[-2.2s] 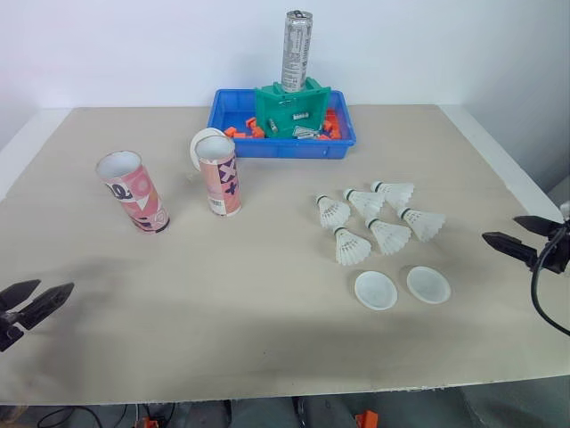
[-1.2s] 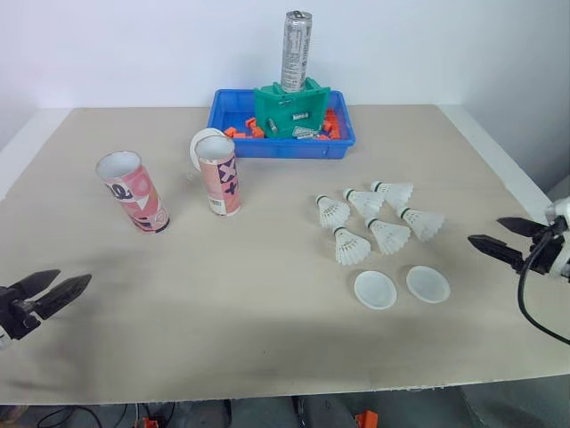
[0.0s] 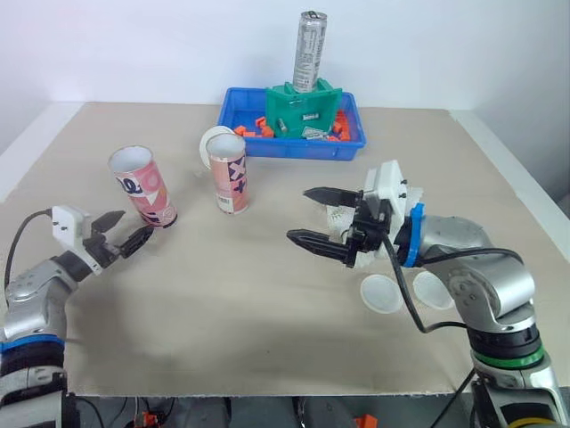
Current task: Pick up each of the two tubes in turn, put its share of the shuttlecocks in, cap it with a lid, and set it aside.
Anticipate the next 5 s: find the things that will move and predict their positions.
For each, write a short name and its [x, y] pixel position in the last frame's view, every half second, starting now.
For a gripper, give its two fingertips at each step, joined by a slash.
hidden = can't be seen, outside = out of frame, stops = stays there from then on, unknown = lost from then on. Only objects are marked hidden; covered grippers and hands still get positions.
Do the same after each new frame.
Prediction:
pink patterned tube: [142, 187] [149, 185] [158, 180] [163, 177] [165, 193] [172, 226] [188, 246] [192, 249] [194, 251] [196, 253] [198, 254]
white shuttlecock: [358, 249] [359, 249] [360, 250] hidden hidden [365, 251] [367, 251] [368, 252] [369, 251] [366, 245] [347, 231]
white shuttlecock: [340, 214] [341, 214] [343, 214] [345, 215] [346, 215] stops
white shuttlecock: hidden [374, 205] [376, 205] [378, 206] [379, 207] [381, 208] [383, 210] [384, 210] stops
round white lid: [382, 294] [382, 294] [384, 295] [386, 296] [387, 297] [388, 297] [390, 297] [391, 298] stops
left gripper: [125, 211]/[153, 227] [140, 203]/[172, 216] [154, 195]/[192, 205] [161, 189]/[195, 199] [164, 204]/[185, 221] [168, 236]/[172, 262] [178, 254]/[175, 280] [181, 257]/[178, 282] [182, 258]/[179, 283] [185, 260]/[181, 285] [187, 261]/[183, 286]
right gripper: [303, 193]/[286, 234] [296, 205]/[279, 248] [298, 208]/[279, 251] [299, 209]/[280, 252] [312, 221]/[292, 264] [340, 250]/[318, 287] [360, 257]/[333, 281] [363, 251]/[334, 271] [367, 252]/[338, 266] [364, 252]/[350, 258] [351, 244]/[343, 246]

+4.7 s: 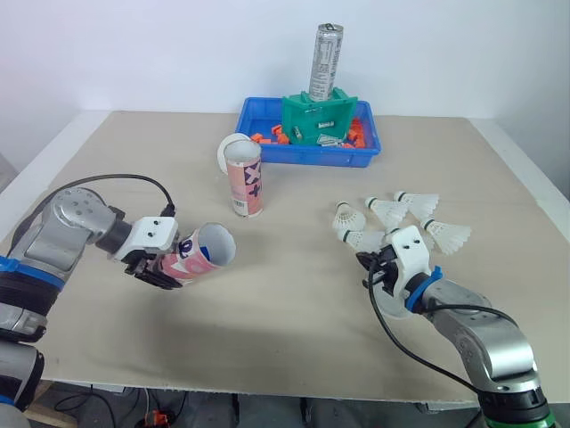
pink patterned tube: [198, 254] [198, 254] [202, 250] [208, 247] [216, 247] [228, 248] stops
white shuttlecock: [363, 242] [337, 224] [259, 222] [232, 228] [224, 241] [235, 243] stops
white shuttlecock: [348, 218] [350, 216] hidden [359, 225] [367, 225] [367, 225] [367, 224] [364, 221] [355, 210] [325, 208] [279, 220]
white shuttlecock: [409, 244] hidden [416, 248] hidden [427, 254] hidden hidden hidden hidden hidden [429, 254]
white shuttlecock: [387, 211] [388, 211] hidden hidden hidden [405, 218] [405, 218] [405, 218] [405, 218] hidden hidden
round white lid: [394, 300] [394, 300] [398, 301] [404, 306] [411, 310] stops
left gripper: [186, 261]/[183, 286] [187, 261]/[183, 286] [191, 259]/[187, 284] [198, 257]/[194, 283] [206, 256]/[202, 282] [216, 257]/[212, 282] stops
right gripper: [362, 252]/[355, 254] [344, 238]/[335, 241] [280, 228]/[273, 239] [246, 228]/[241, 239] [282, 193]/[280, 225] [336, 214]/[324, 236] [355, 226]/[340, 239] [352, 229]/[340, 234] [355, 219]/[347, 224] [339, 217]/[334, 223] [305, 216]/[302, 222]

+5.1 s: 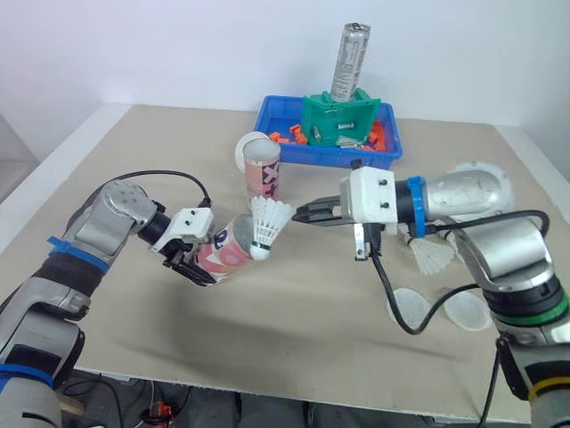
white shuttlecock: [269, 226] [263, 204] [280, 224] [255, 234] [244, 240] [248, 239] [250, 239] stops
white shuttlecock: [429, 254] [429, 254] [429, 254] [429, 254] [431, 254] [432, 255] [434, 257] [436, 257] [435, 252] [401, 241] [308, 227]
white shuttlecock: hidden hidden hidden hidden hidden [411, 219] [412, 220] [413, 220] [409, 221] [395, 222] [401, 221]
round white lid: [409, 309] [410, 309] [410, 309] [410, 310] [411, 311] [413, 311] [416, 312] stops
right gripper: [294, 212]/[291, 218] [287, 217]/[283, 224] [304, 228]/[300, 235] [290, 221]/[288, 239] [338, 196]/[329, 237] [419, 242]/[400, 271] [445, 261]/[422, 282] [434, 261]/[411, 275] [429, 261]/[416, 264] [407, 253]/[400, 257] [323, 236]/[316, 244]

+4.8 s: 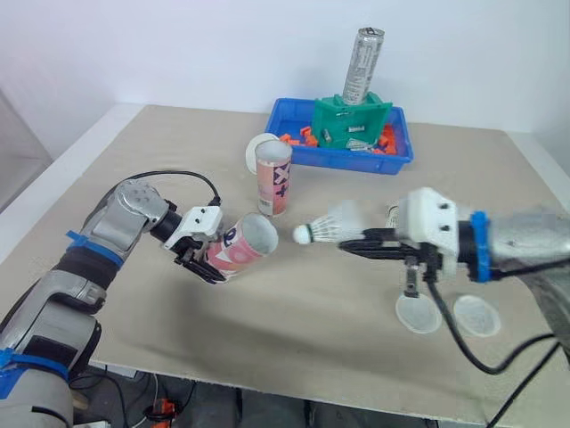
pink patterned tube: [241, 247] [241, 246] [239, 246] [233, 245] [225, 245] [228, 244] [233, 243] [233, 243] [233, 243] [248, 235] [277, 227]
white shuttlecock: [331, 227] [273, 227] [252, 236] hidden hidden [242, 233] [242, 233] hidden hidden hidden [281, 211]
left gripper: [230, 255]/[226, 281] [230, 254]/[226, 280] [228, 253]/[224, 279] [225, 253]/[222, 279] [221, 253]/[218, 279] [223, 252]/[220, 278] [227, 251]/[224, 277] [228, 251]/[224, 277] [228, 251]/[224, 277] [245, 246]/[244, 272] [278, 241]/[280, 266]
right gripper: [346, 238]/[338, 245] [289, 232]/[284, 242] [258, 205]/[265, 240] [233, 231]/[237, 245] [219, 241]/[222, 246] [248, 222]/[251, 228] [255, 226]/[258, 231] [230, 244]/[233, 250] [225, 242]/[229, 248] [279, 229]/[282, 236] [362, 225]/[368, 246]

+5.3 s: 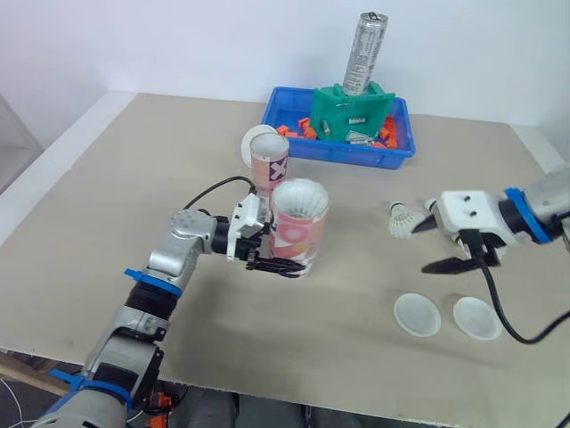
pink patterned tube: [297, 227] [302, 239] [307, 250] [304, 254] [300, 254] [298, 254] [297, 254] [297, 254] [296, 256] stops
white shuttlecock: [298, 210] [304, 222] [310, 235] [308, 239] hidden hidden hidden hidden hidden hidden hidden
white shuttlecock: [405, 220] [401, 219] [397, 218] [392, 217] [388, 216] [387, 216] [386, 216] [386, 216] [384, 218] stops
round white lid: [418, 315] [414, 312] [410, 309] [401, 304] [368, 280] [320, 243] [302, 230] [305, 233] [302, 234] stops
left gripper: [301, 243]/[305, 267] [305, 252]/[310, 276] [310, 261]/[314, 285] [307, 264]/[311, 288] [302, 265]/[305, 289] [300, 266]/[302, 290] [299, 267]/[301, 291] [299, 267]/[301, 291] [298, 267]/[299, 291] stops
right gripper: [411, 232]/[421, 270] [404, 252]/[413, 283] [397, 271]/[404, 296] [390, 280]/[393, 292] [357, 258]/[358, 263] [306, 220]/[308, 226] [288, 206]/[290, 212] [290, 210]/[293, 216] [290, 199]/[293, 207] [290, 189]/[293, 199] [288, 235]/[291, 240]

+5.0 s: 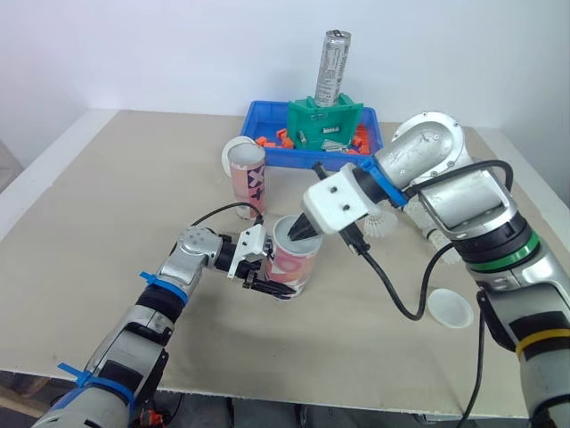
pink patterned tube: [293, 258] [290, 258] [293, 257] [290, 257] [290, 256] [289, 256] [383, 213] [476, 171] [535, 160] [544, 198] [550, 223]
white shuttlecock: [380, 221] [376, 220] [383, 220] [383, 220] [384, 219] [384, 219] [387, 220] [391, 220] stops
round white lid: [297, 235] [295, 234] [297, 233] [294, 234] [294, 233] [293, 232] [400, 183] [506, 135] [568, 106] hidden hidden
left gripper: [295, 268]/[296, 292] [292, 267]/[293, 292] [296, 266]/[296, 296] [256, 250]/[253, 293] [227, 242]/[228, 286] [218, 239]/[225, 284] [253, 226]/[262, 270] [288, 214]/[299, 255] [315, 204]/[328, 244] [328, 201]/[344, 240] [336, 198]/[354, 236]
right gripper: [288, 235]/[291, 240] [273, 212]/[277, 219] [347, 181]/[349, 229] [340, 236]/[336, 281] [317, 253]/[309, 294] [290, 252]/[278, 287] [381, 211]/[364, 236] [471, 170]/[450, 186] [526, 162]/[502, 173] [528, 203]/[503, 219] [534, 232]/[507, 255]

